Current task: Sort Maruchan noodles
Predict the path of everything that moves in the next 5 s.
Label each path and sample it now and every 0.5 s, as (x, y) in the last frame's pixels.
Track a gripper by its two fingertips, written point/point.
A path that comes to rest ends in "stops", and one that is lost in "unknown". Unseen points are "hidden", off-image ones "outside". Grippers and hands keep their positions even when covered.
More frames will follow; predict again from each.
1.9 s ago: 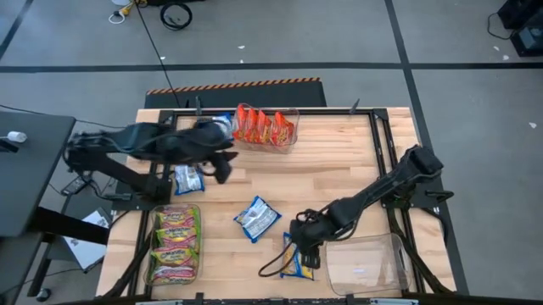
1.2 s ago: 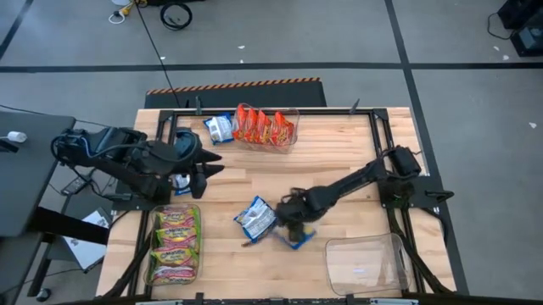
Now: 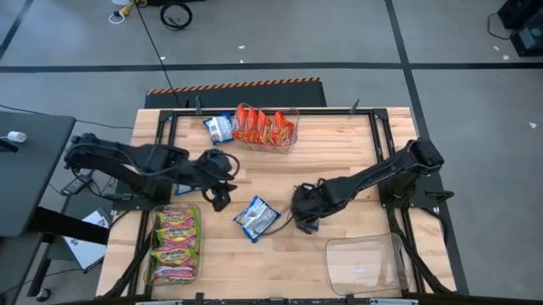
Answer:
blue snack bag: (309, 214) (313, 213) (321, 210) (329, 206) (330, 188) (326, 187) (322, 184) hidden (347, 210) (348, 246) (336, 268)
robot's left gripper: (234, 178)/(237, 187) (235, 182)/(238, 190) (234, 182)/(238, 190) (234, 182)/(238, 190) (234, 185)/(237, 194) (234, 186)/(237, 194) (234, 185)/(237, 194) (235, 183)/(238, 192) (246, 173)/(251, 180) (258, 180)/(261, 187) (254, 199)/(256, 206)
robot's right gripper: (305, 212)/(310, 202) (295, 206)/(305, 204) (328, 210)/(337, 205) (339, 204)/(342, 194) (314, 197)/(319, 188) (324, 204)/(329, 196) (327, 197)/(329, 194) (336, 204)/(337, 204) (359, 223)/(359, 223) (356, 258)/(356, 258) (338, 285)/(338, 284)

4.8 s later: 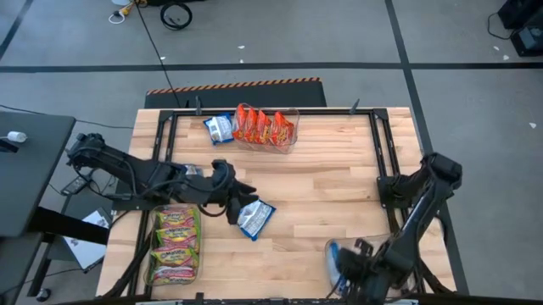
blue snack bag: (338, 268) (335, 270) (333, 271) (333, 272) (333, 272) (333, 272) (333, 272) (333, 272) (331, 272) (319, 274) (313, 274)
blue snack bag: (253, 217) (253, 217) (253, 217) (253, 217) (259, 214) (270, 210) (289, 211) (327, 237) (356, 259) hidden (328, 274)
clear plastic container: (367, 264) (366, 265) (365, 265) (365, 265) (365, 265) (365, 265) (365, 265) (365, 265) (362, 266) (351, 267) (347, 267)
robot's left gripper: (257, 189)/(260, 196) (236, 200)/(240, 207) (223, 199)/(228, 207) (219, 196)/(224, 203) (207, 195)/(213, 202) (207, 197)/(213, 203) (216, 196)/(221, 203) (220, 196)/(226, 201) (228, 193)/(234, 198) stops
robot's right gripper: (342, 273)/(342, 273) (338, 282)/(340, 277) (296, 244)/(297, 236) (274, 234)/(271, 223) (264, 225)/(261, 217) (268, 214)/(268, 213) (293, 209)/(293, 208) (365, 256)/(364, 255) (353, 264)/(353, 264) (330, 280)/(327, 276) (334, 285)/(327, 273)

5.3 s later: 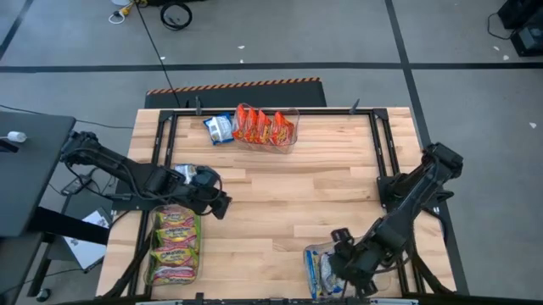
blue snack bag: (219, 129) (219, 129) (219, 128) (220, 126) (220, 126) (222, 132) (228, 142) (208, 176) (195, 173) (207, 177) (214, 172)
robot's left gripper: (229, 194)/(234, 199) (196, 160)/(204, 160) (208, 142)/(216, 137) (210, 145)/(216, 136) (219, 139)/(220, 138) (217, 119)/(217, 119) (221, 136)/(221, 136) (197, 177)/(197, 177) (176, 180)/(176, 180) (194, 188)/(194, 188) (206, 185)/(206, 185)
robot's right gripper: (342, 279)/(336, 264) (324, 243)/(324, 227) (320, 229)/(322, 209) (315, 176)/(318, 157) (316, 164)/(319, 146) (318, 183)/(316, 167) (286, 182)/(288, 166) (241, 176)/(243, 176) (234, 180)/(231, 192) (230, 170)/(225, 185) (229, 168)/(225, 180)

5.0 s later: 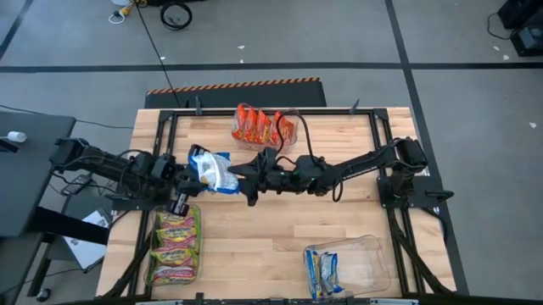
blue snack bag: (328, 274) (328, 274) (328, 274) (328, 274) (342, 274) stops
blue snack bag: (215, 172) (216, 159) (253, 176) (314, 212) (363, 265) (378, 259) (368, 264) stops
robot's left gripper: (207, 184)/(206, 185) (215, 169)/(211, 178) (213, 177)/(203, 190) (223, 174)/(221, 184) (222, 185)/(224, 191) (223, 182)/(225, 188) (223, 182)/(225, 188) (223, 187)/(224, 192) stops
robot's right gripper: (229, 168)/(225, 179) (228, 163)/(227, 165) (242, 156)/(243, 156) (320, 217)/(320, 216) (375, 269)/(376, 268) (391, 267)/(392, 266) (376, 265)/(377, 264) (381, 272)/(386, 268) (357, 292)/(365, 286) (354, 286)/(362, 282) (349, 283)/(356, 278)

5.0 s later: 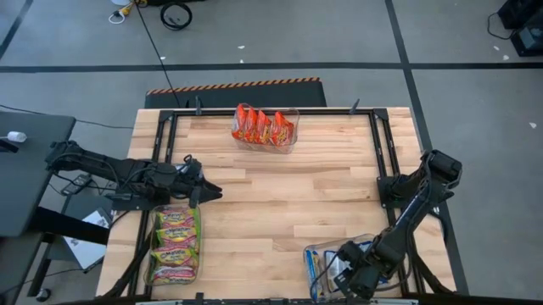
blue snack bag: (340, 272) (348, 270) (358, 267) stops
blue snack bag: (188, 179) (188, 179) (188, 179) (188, 179) (188, 179) (188, 179) (188, 179) (197, 179) (240, 173) (270, 213) (268, 214)
robot's left gripper: (222, 190)/(223, 196) (222, 190)/(223, 195) (222, 190)/(223, 195) (222, 195)/(222, 200) (215, 190)/(217, 195) (192, 173)/(202, 178) (194, 175)/(206, 179) (203, 178)/(204, 178) (240, 167)/(240, 168) (260, 210)/(260, 211) (251, 198)/(250, 200)
robot's right gripper: (349, 282)/(356, 277) (368, 260)/(369, 260) (383, 256)/(383, 256) (376, 276)/(377, 275) (371, 274)/(377, 270) (335, 229)/(343, 223) (318, 200)/(326, 191) (310, 188)/(316, 178) (302, 200)/(306, 188) (300, 233)/(299, 216) (310, 236)/(308, 214)

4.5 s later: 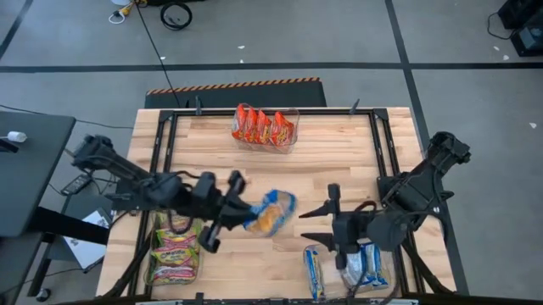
blue snack bag: (271, 213) (268, 214) (265, 216) (265, 209) (270, 189) (275, 184) (282, 200) (294, 224) (310, 254) (325, 263) (328, 266)
robot's left gripper: (258, 208)/(258, 209) (253, 199)/(252, 200) (232, 211)/(231, 213) (245, 196)/(244, 198) (261, 186)/(259, 189) (248, 173)/(239, 189) (209, 166)/(205, 180) (207, 165)/(206, 177) (206, 167)/(206, 178) (209, 164)/(210, 175) (209, 165)/(210, 175)
robot's right gripper: (301, 233)/(299, 216) (312, 235)/(311, 213) (282, 230)/(272, 198) (277, 240)/(266, 207) (268, 203)/(266, 176) (269, 193)/(269, 181) (277, 207)/(276, 197) (288, 229)/(284, 224) (308, 252)/(303, 252) (344, 274)/(337, 275) (335, 286)/(328, 284)

